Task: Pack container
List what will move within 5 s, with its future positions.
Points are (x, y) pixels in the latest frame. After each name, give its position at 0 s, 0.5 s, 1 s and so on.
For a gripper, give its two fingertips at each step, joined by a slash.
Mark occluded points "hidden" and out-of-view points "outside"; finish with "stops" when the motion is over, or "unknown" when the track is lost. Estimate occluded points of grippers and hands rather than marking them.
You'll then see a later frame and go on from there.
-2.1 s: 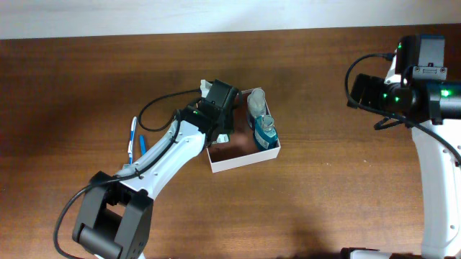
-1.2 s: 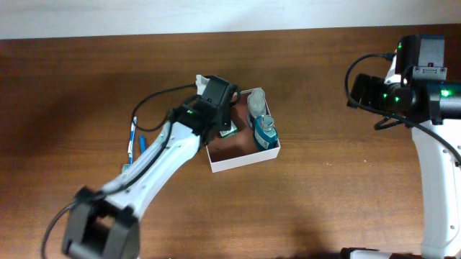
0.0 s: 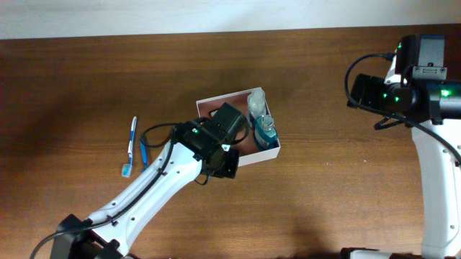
toothpaste tube: hidden hidden (173, 149) hidden hidden (173, 149) (173, 149) (173, 149) (172, 149) (186, 111) (216, 103)
robot's left gripper: (222, 168)/(222, 168) (221, 169)/(221, 169) (220, 169)/(220, 169) (213, 160)/(213, 160) (187, 164)/(189, 164) (147, 146)/(173, 144) (151, 143)/(176, 146) (161, 151)/(182, 155) (170, 154)/(172, 154) (179, 107)/(182, 107) (221, 110)/(224, 110)

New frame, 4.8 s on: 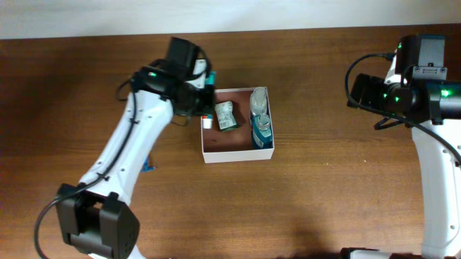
toothpaste tube: (209, 100) (225, 106) (225, 117) (224, 127) (223, 131) stops
blue razor: (145, 154) hidden hidden hidden (145, 154) (145, 154) (145, 154) (145, 154) (146, 153) (151, 144) (173, 110)
robot's left gripper: (210, 106)/(212, 106) (225, 110)/(227, 110) (225, 118)/(227, 118) (222, 121)/(228, 120) (218, 113)/(225, 113) (156, 109)/(163, 108) (143, 130)/(151, 128) (137, 152)/(151, 147) (143, 152)/(149, 150) (148, 152)/(150, 151) (179, 105)/(181, 105)

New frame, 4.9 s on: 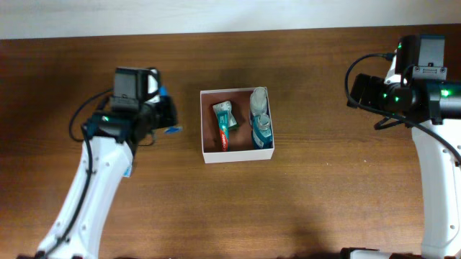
blue razor: (168, 109) (195, 110) (216, 112) (215, 119) (212, 123) (212, 128) (212, 133) stops
robot's left gripper: (166, 109)/(168, 109) (211, 107)/(214, 107) (215, 108)/(217, 108) (215, 113)/(217, 113) (211, 116)/(217, 116) (209, 118)/(218, 118) (163, 105)/(175, 107) (115, 115)/(135, 113) (125, 133)/(147, 133) (120, 143)/(143, 142) (127, 139)/(149, 139)

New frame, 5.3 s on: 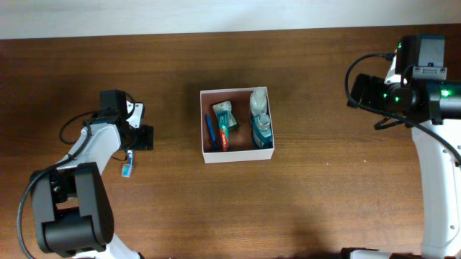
blue and white toothbrush: (130, 147) (134, 147) (138, 147) (140, 147) (143, 147) (144, 147) (143, 147) (145, 145) (165, 124) (184, 104) (202, 105)
robot's left gripper: (128, 139)/(151, 139) (136, 137)/(158, 138) (140, 137)/(156, 138) (140, 142)/(154, 143) (143, 142)/(151, 142) (143, 143)/(151, 143) (142, 143)/(148, 144) (143, 144)/(145, 144) (144, 145)/(144, 145) (172, 103)/(173, 103) (208, 98)/(209, 97)

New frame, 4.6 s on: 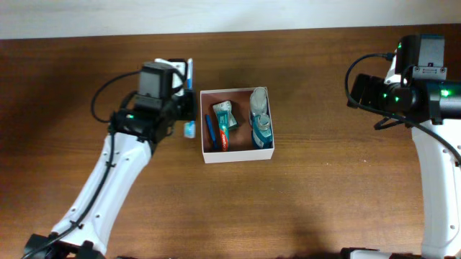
blue and white toothbrush: (189, 99) (206, 108) (214, 116) (215, 122) (216, 125) (214, 128) stops
robot's left gripper: (189, 96)/(191, 96) (209, 100)/(211, 100) (212, 108)/(213, 108) (212, 113)/(213, 113) (215, 118)/(217, 117) (208, 123)/(222, 122) (195, 95)/(214, 94) (112, 107)/(148, 96) (106, 108)/(142, 96) stops
robot's right gripper: (354, 94)/(395, 106) (354, 94)/(395, 106) (354, 94)/(395, 106) (354, 94)/(395, 106) (354, 94)/(395, 106) (354, 94)/(395, 106) (354, 94)/(395, 106) (354, 94)/(395, 106) (354, 94)/(395, 106) (355, 89)/(396, 101) (363, 95)/(408, 99)

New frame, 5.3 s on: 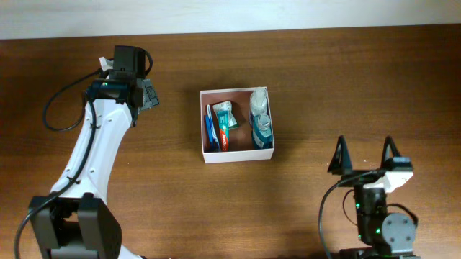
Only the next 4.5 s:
robot's left gripper: (105, 108)/(141, 96) (105, 108)/(141, 96) (105, 108)/(141, 96) (105, 108)/(141, 96) (105, 109)/(141, 96) (108, 136)/(143, 121) (108, 172)/(141, 155) (111, 181)/(143, 166) (109, 172)/(146, 162) (108, 169)/(147, 163)
robot's right gripper: (342, 137)/(381, 139) (330, 150)/(367, 152) (327, 156)/(364, 157) stops

